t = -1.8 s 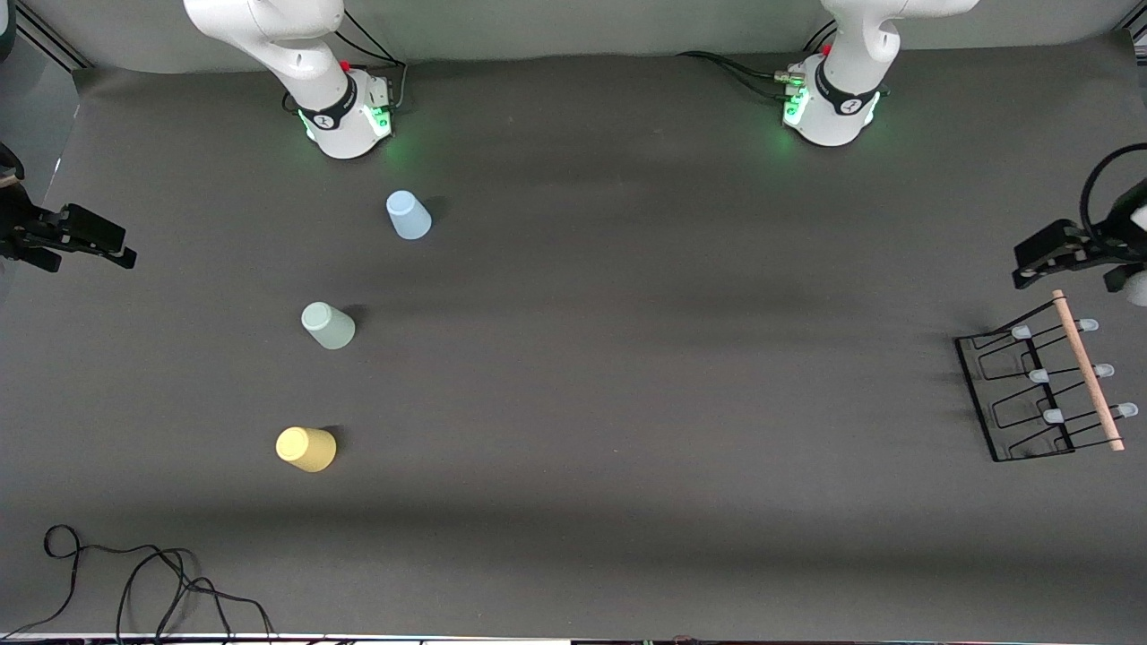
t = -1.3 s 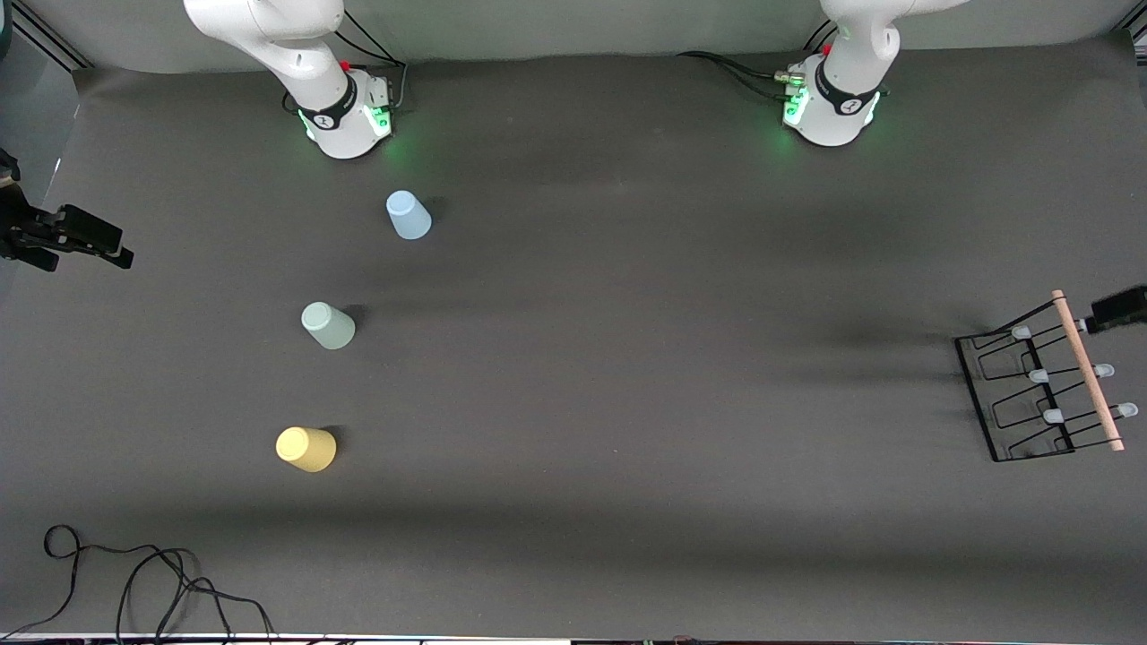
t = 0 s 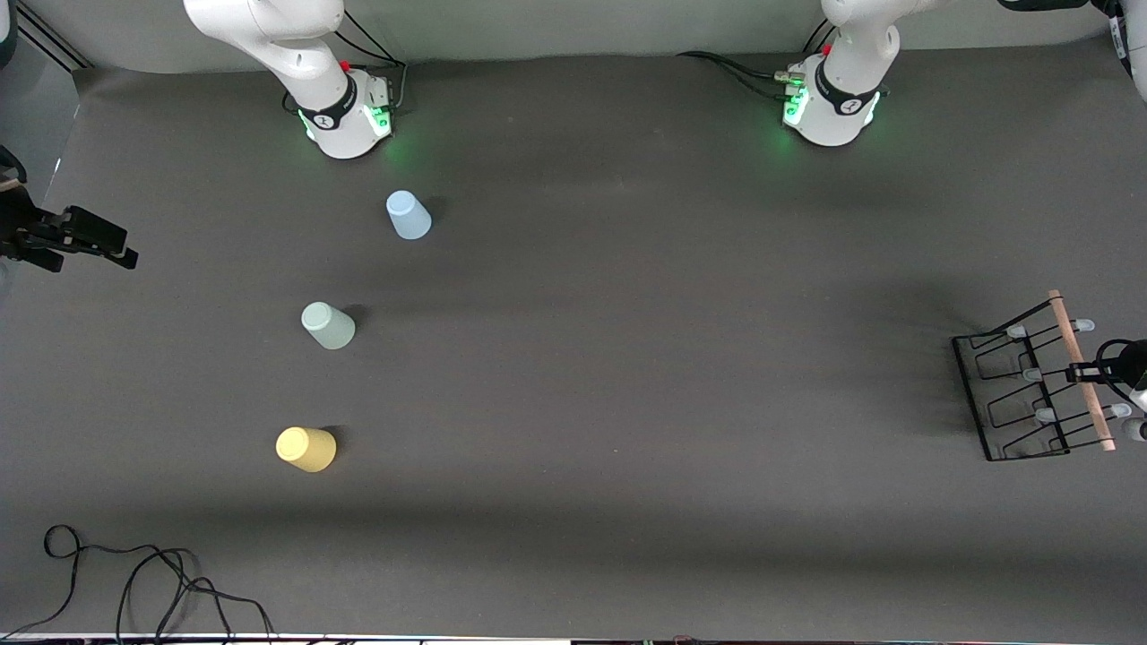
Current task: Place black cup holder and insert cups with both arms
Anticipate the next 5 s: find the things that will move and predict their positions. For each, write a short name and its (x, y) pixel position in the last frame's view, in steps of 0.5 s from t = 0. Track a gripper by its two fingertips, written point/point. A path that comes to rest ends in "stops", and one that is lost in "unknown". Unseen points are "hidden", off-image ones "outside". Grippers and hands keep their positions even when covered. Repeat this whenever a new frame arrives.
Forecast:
black wire cup holder with wooden handle: (1038, 382) (1036, 412) (908, 405) (714, 363) (587, 346) (532, 331) (521, 325) (511, 322) stops
pale green cup: (328, 324) (328, 324) (328, 324) (328, 324) (327, 324) (321, 324) (288, 314) (252, 287) (315, 269) (377, 252) (416, 260)
robot's left gripper: (1072, 375)/(1084, 374) (1081, 399)/(1093, 399) (935, 391)/(946, 391) (713, 344)/(723, 343) (564, 317)/(573, 316) (518, 308)/(527, 308) (493, 302)/(503, 303) (476, 308)/(526, 311) (609, 349)/(670, 338) (834, 375)/(901, 364) (952, 337)/(1025, 334)
robot's right gripper: (65, 265)/(133, 262) (160, 243)/(224, 237) (186, 247)/(245, 243) (254, 304)/(303, 301) (288, 326)/(333, 324) (302, 329)/(334, 327) (272, 319)/(307, 318) (183, 284)/(227, 282) (185, 270)/(228, 277) (350, 241)/(385, 263) (429, 237)/(458, 261)

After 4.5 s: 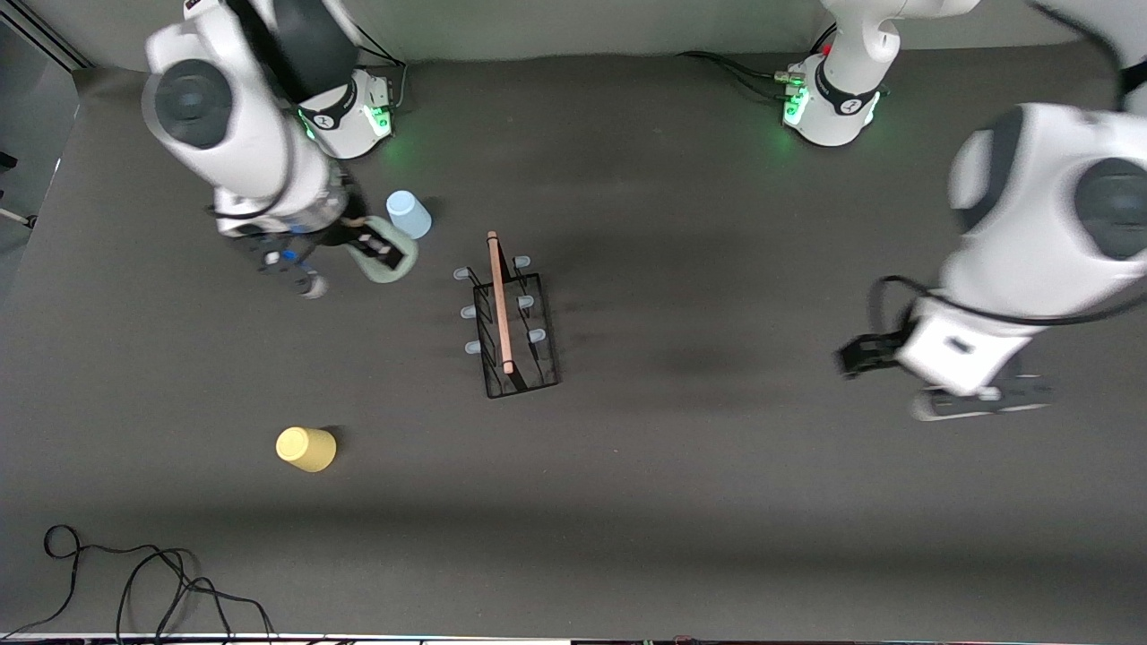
pale green cup: (382, 251) (418, 261) (454, 271) (461, 278) stops
yellow cup: (306, 448) (306, 448) (306, 448) (306, 448) (306, 448) (306, 448) (306, 448) (306, 448) (301, 443) (271, 404) (261, 322)
robot's left gripper: (849, 372)/(917, 363) (951, 334)/(1024, 332) (999, 296)/(1075, 296) (997, 276)/(1072, 275) (991, 280)/(1065, 281) (982, 288)/(1055, 289) (980, 288)/(1052, 289) (986, 289)/(1062, 292) (975, 267)/(1054, 274) stops
robot's right gripper: (359, 240)/(394, 262) (429, 239)/(459, 263) (436, 261)/(462, 283) (437, 264)/(473, 295) (392, 258)/(437, 291) (235, 347)/(292, 362) (226, 423)/(281, 430) (265, 448)/(315, 451) (278, 449)/(318, 450) (226, 407)/(265, 407) (228, 313)/(270, 325)

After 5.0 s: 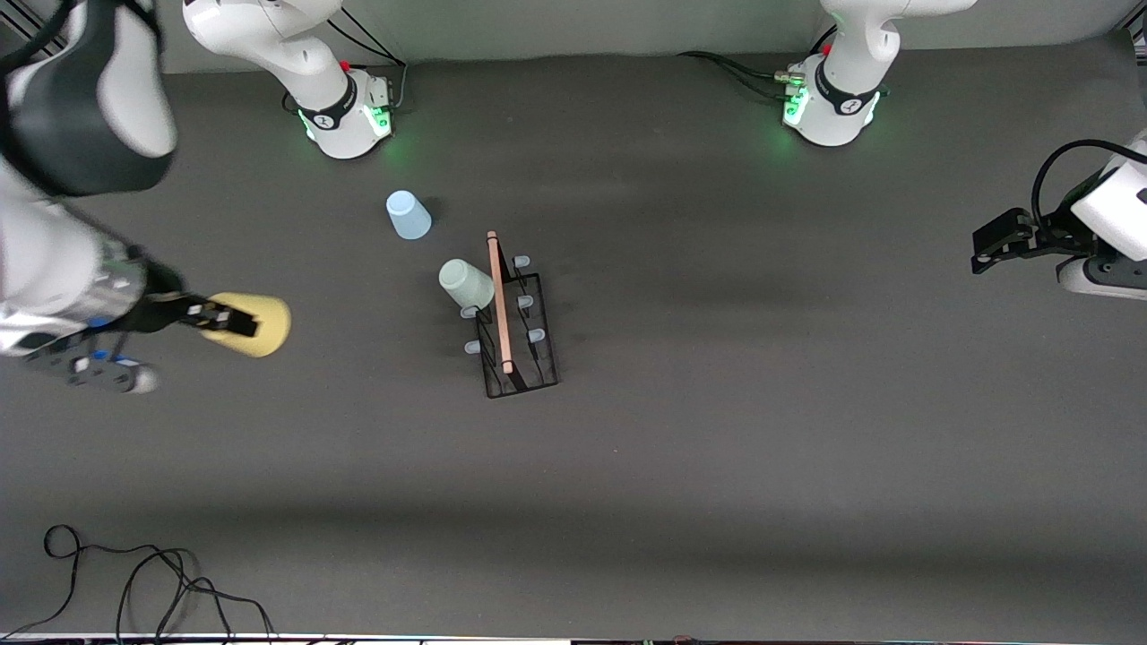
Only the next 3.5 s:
yellow cup: (247, 324) (387, 302) (448, 328) (459, 339) (469, 350) (477, 358) stops
robot's right gripper: (214, 318)/(256, 329) (357, 289)/(393, 312) (425, 315)/(456, 338) (444, 341)/(472, 363) (440, 339)/(481, 371) (389, 284)/(441, 318) (232, 266)/(291, 287) (86, 267)/(149, 273)

